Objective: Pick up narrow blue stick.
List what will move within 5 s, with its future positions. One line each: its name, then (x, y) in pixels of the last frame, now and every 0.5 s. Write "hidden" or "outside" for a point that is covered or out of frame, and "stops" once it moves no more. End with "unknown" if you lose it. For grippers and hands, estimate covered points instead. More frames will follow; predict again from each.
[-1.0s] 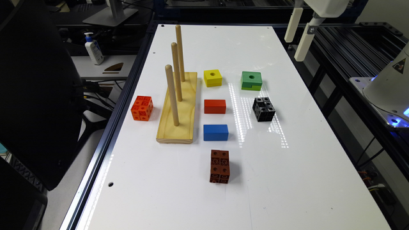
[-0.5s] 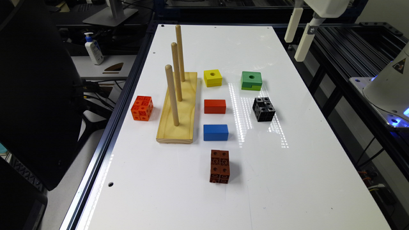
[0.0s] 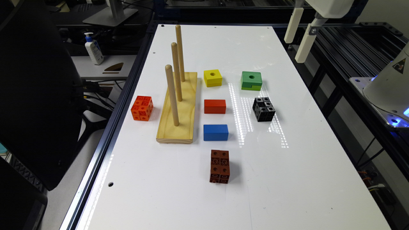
gripper: (292, 46) (293, 50) (282, 51) (266, 59) (264, 59) (259, 61) (247, 68) (241, 76) (237, 79) (231, 90) (225, 94)

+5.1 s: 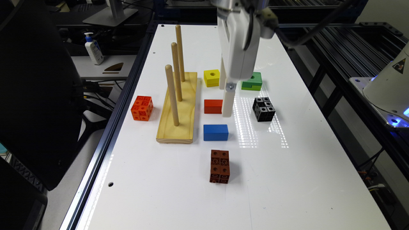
blue rectangular block: (216, 132) (216, 132) (216, 132) (216, 132) (216, 132) (216, 132) (216, 132) (216, 134) (216, 135) (216, 131) (217, 117)
gripper: (225, 97) (223, 107) (221, 117) (218, 117) (217, 126) (211, 130) (211, 130) (213, 134) (213, 135) (212, 133) (212, 120)

